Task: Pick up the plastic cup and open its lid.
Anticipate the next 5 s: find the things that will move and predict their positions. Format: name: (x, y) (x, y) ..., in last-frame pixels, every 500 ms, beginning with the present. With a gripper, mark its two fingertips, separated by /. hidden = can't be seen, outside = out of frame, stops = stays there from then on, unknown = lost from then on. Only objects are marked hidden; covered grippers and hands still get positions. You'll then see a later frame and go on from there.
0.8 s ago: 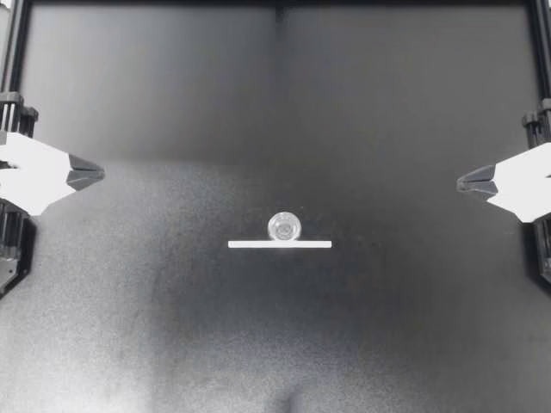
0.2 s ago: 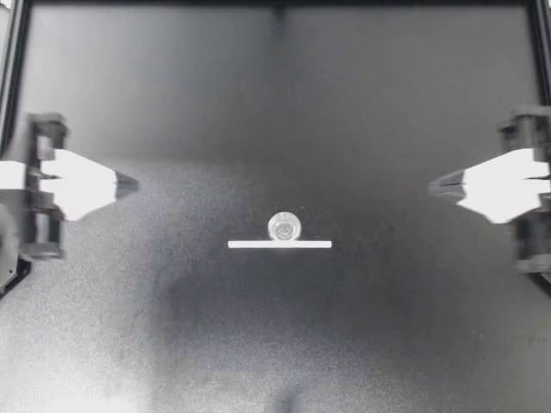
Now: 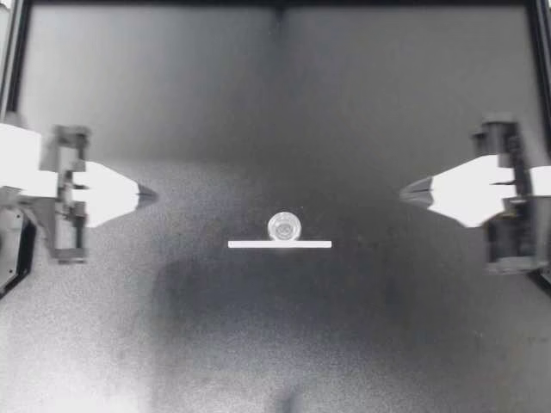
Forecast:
clear plastic cup with lid: (284, 227) (284, 227) (284, 227) (284, 227) (284, 227) (285, 227) (285, 228) (282, 227) (280, 227) (277, 214) (271, 202)
left gripper: (158, 194)/(158, 199) (192, 198)/(192, 201) (226, 203)/(226, 222) (259, 208)/(259, 242) (273, 211)/(273, 247) (281, 212)/(280, 247) (285, 212)/(283, 245) (284, 213)/(283, 243) (284, 215)/(283, 240) (282, 205)/(282, 231) (278, 194)/(279, 224)
right gripper: (400, 193)/(400, 198) (352, 200)/(352, 206) (322, 210)/(322, 214) (291, 219)/(291, 223) (288, 223)/(288, 226) (294, 224)/(294, 228) (298, 224)/(298, 228) (298, 220)/(298, 224) (299, 217)/(299, 221) (305, 208)/(305, 213) (310, 198)/(310, 212)

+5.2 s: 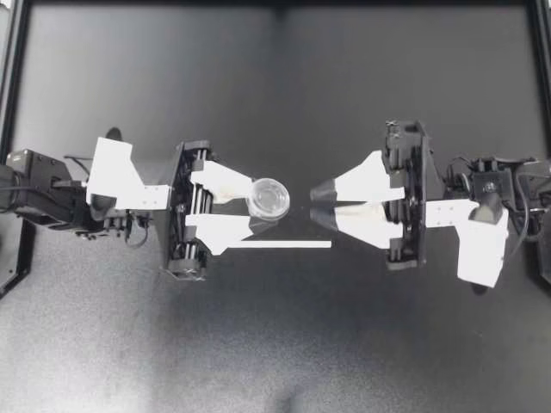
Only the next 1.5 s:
right gripper: (311, 194)/(311, 213) (294, 185)/(294, 203) (310, 169)/(305, 190) (326, 154)/(316, 176)

